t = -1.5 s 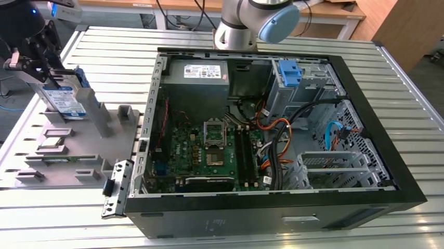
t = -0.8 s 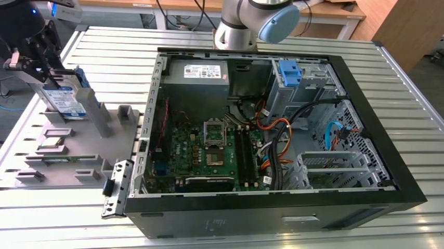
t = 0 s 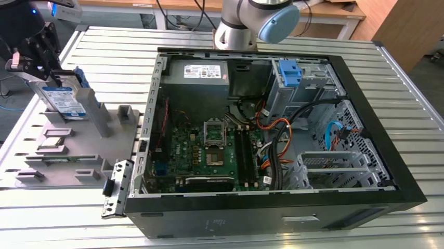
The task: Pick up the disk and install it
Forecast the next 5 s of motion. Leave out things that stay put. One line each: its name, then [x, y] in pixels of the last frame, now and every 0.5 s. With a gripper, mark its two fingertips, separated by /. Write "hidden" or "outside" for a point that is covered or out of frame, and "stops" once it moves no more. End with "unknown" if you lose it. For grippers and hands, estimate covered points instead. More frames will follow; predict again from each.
hard disk in blue caddy: [63, 94] [63, 94] [63, 93] [63, 93] [62, 92] [62, 92] [62, 92] [62, 92] [60, 89] [59, 87] [58, 86]
gripper: [62, 82]/[58, 90] [62, 82]/[58, 90] [62, 82]/[58, 90] [62, 81]/[58, 90] [60, 79]/[56, 88] [60, 79]/[56, 88] [60, 79]/[56, 88] [60, 79]/[56, 88] [58, 76]/[54, 85] [56, 73]/[51, 82] [55, 72]/[51, 81]

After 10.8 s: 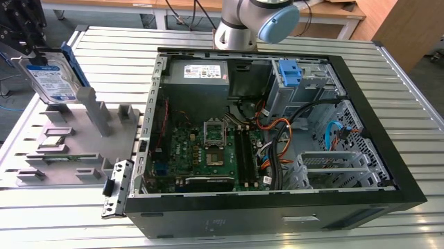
hard disk in blue caddy: [52, 76] [51, 74] [49, 71] [47, 68] [44, 63] [41, 58] [38, 53] [37, 51] [35, 49] [34, 47] [32, 44]
gripper: [48, 60]/[43, 69] [46, 58]/[41, 67] [44, 55]/[39, 64] [42, 51]/[36, 60] [38, 45]/[33, 55] [35, 40]/[29, 49] [31, 34]/[25, 43] [29, 31]/[23, 40] [29, 31]/[23, 40] [27, 28]/[21, 37] [24, 24]/[18, 33]

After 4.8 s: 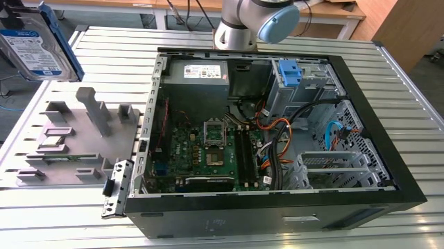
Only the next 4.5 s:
hard disk in blue caddy: [33, 46] [31, 42] [29, 38] [26, 34] [24, 30] [21, 26] [19, 23] stops
gripper: [26, 25]/[19, 35] [23, 21]/[16, 30] [19, 16]/[12, 25] [16, 10]/[9, 19] [13, 5]/[5, 14] outside/[2, 9] outside/[0, 7] stops

